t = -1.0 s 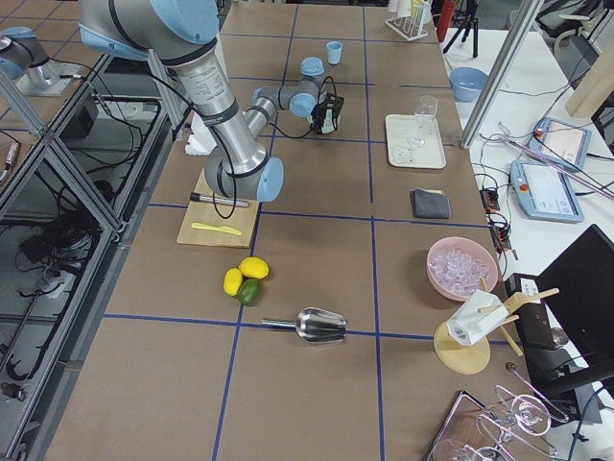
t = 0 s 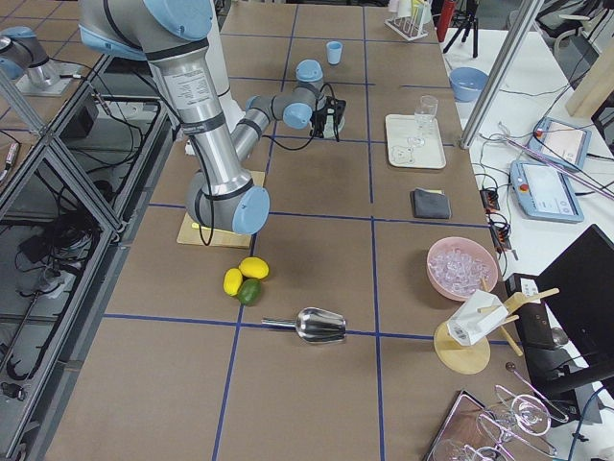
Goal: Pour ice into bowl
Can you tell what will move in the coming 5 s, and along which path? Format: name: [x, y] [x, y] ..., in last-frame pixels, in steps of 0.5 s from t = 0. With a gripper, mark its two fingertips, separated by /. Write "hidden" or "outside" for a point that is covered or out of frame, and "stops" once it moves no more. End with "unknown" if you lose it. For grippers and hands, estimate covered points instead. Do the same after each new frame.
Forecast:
small pale green bowl: [329, 125] [329, 179] [326, 217] [323, 232] [324, 235] [325, 236] [326, 236] hidden hidden hidden hidden
robot's right gripper: [321, 142]/[321, 142] [323, 189]/[323, 190] [320, 234]/[320, 235] [316, 244]/[316, 245] [318, 245]/[318, 246] [320, 245]/[320, 246] [321, 246]/[321, 247] [320, 238]/[319, 253] [326, 233]/[322, 259] [334, 251]/[332, 280] [333, 276]/[336, 308]

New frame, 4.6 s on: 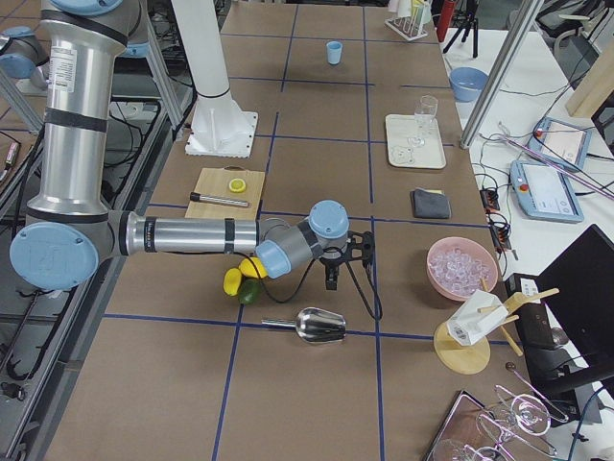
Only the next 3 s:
robot's right gripper: [334, 254]/[333, 283] [332, 278]/[336, 310] [332, 282]/[338, 315] [338, 276]/[344, 309] stops

